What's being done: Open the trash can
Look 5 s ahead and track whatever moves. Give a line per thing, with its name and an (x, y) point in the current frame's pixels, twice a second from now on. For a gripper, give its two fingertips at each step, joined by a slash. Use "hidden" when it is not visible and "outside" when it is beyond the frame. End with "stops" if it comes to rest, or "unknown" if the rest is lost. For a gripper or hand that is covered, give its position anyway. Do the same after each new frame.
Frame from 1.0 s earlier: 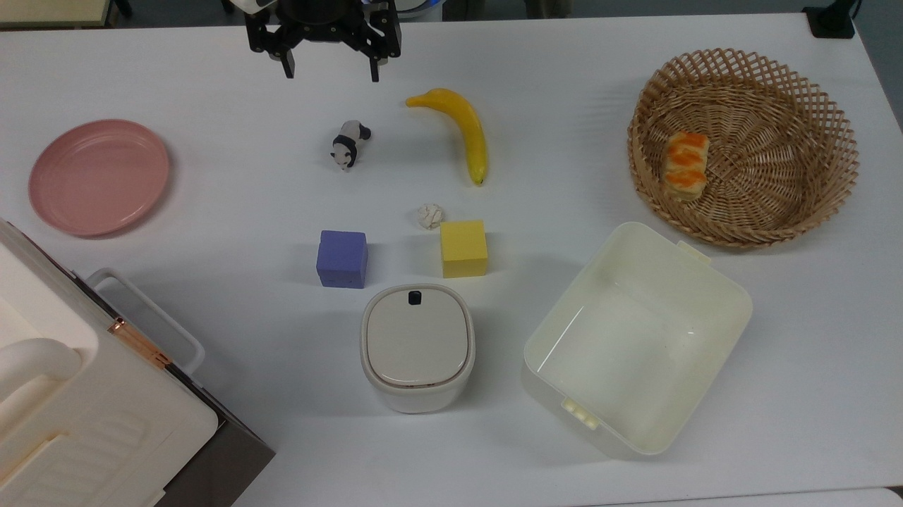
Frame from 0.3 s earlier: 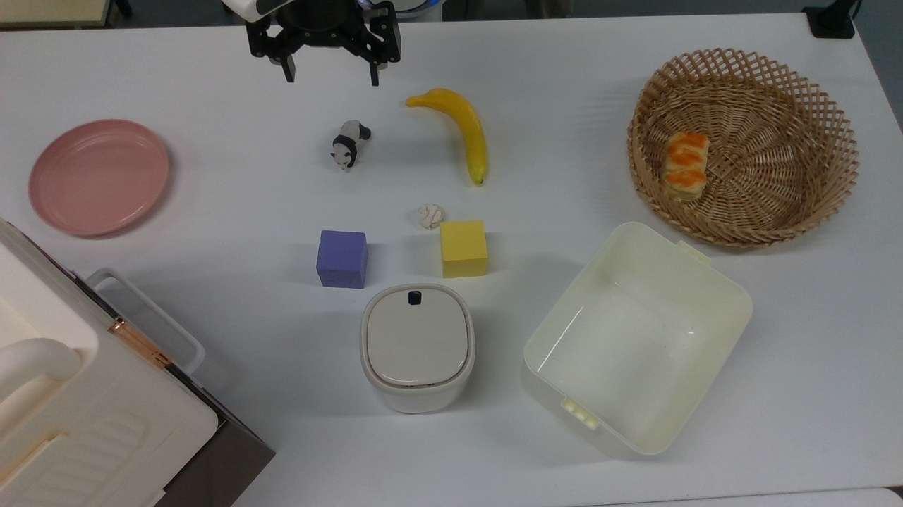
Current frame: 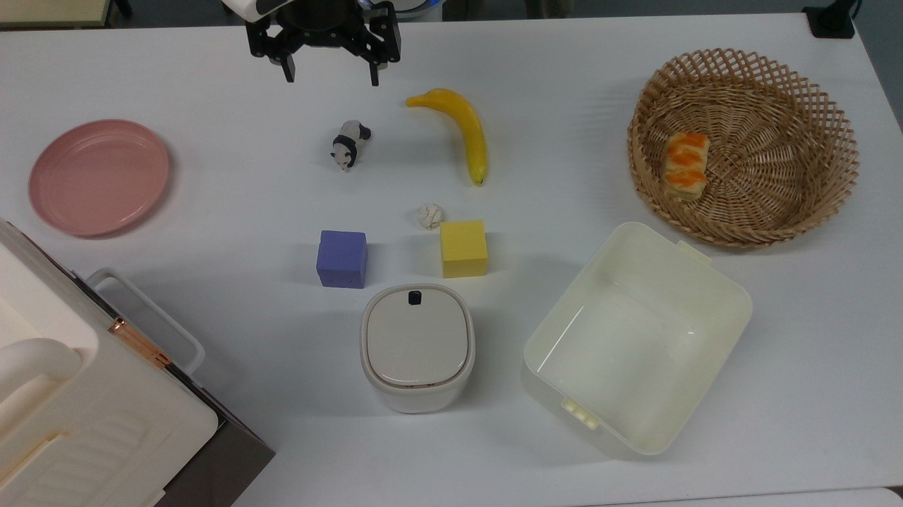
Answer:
gripper: (296, 78)/(373, 81) (296, 78)/(372, 81) (284, 76)/(360, 80) (281, 75)/(358, 80) (283, 76)/(360, 80) (280, 93)/(359, 99) (297, 129)/(342, 132) (332, 189)/(348, 189) (408, 307)/(424, 306) (445, 327)/(460, 327) (429, 324)/(442, 324)

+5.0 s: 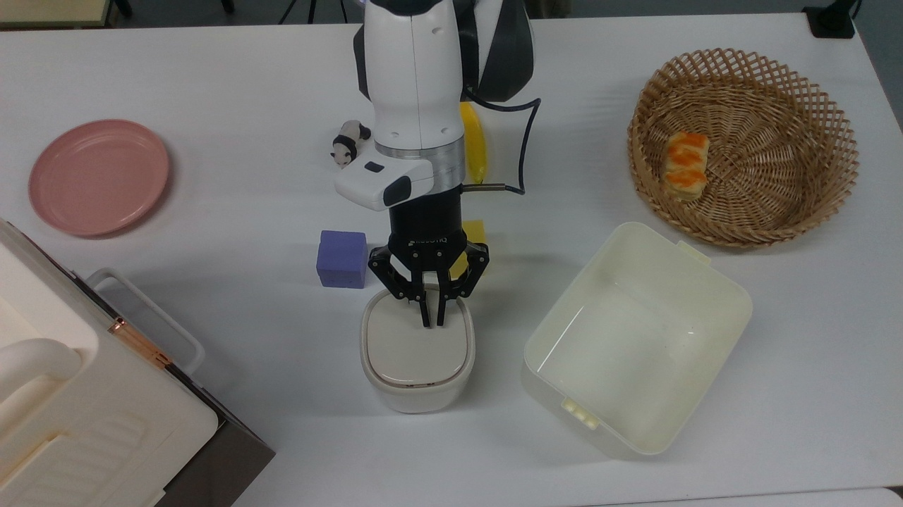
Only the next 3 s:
gripper: (429, 324)/(442, 324) (424, 304)/(438, 303) (403, 214)/(442, 213) (377, 183)/(472, 181) (371, 101)/(454, 107) (363, 76)/(439, 84) (364, 78)/(439, 85)

